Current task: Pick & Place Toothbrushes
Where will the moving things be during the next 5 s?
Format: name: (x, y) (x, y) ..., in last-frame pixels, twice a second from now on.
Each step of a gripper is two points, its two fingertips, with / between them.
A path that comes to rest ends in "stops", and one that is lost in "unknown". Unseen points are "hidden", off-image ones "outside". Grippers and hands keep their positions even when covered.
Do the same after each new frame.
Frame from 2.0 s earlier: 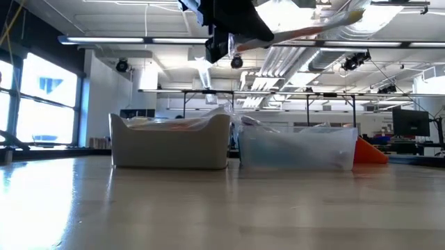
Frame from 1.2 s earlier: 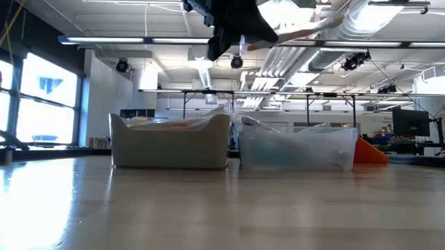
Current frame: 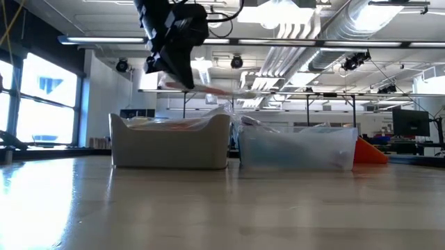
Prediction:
orange toothbrush in clear wrapper: (207, 90) (172, 108) (175, 124) stops
robot's left gripper: (191, 88)/(192, 88) (158, 106)/(159, 106) (155, 126)/(155, 125) (155, 129)/(159, 126) (166, 114)/(174, 106) (194, 66)/(199, 55) (214, 33)/(214, 32) (215, 33)/(215, 32) (206, 40)/(206, 40) (207, 16)/(207, 16) outside

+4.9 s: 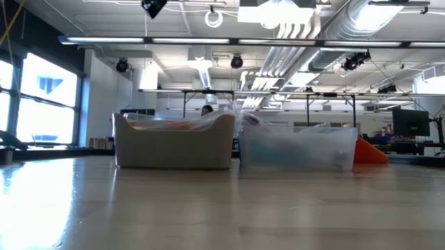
robot's left gripper: outside outside outside outside (100, 9)/(100, 8) (112, 55)/(111, 55) (113, 66)/(113, 65) stops
robot's right gripper: outside outside outside outside outside outside outside outside outside outside (347, 43)/(347, 43)

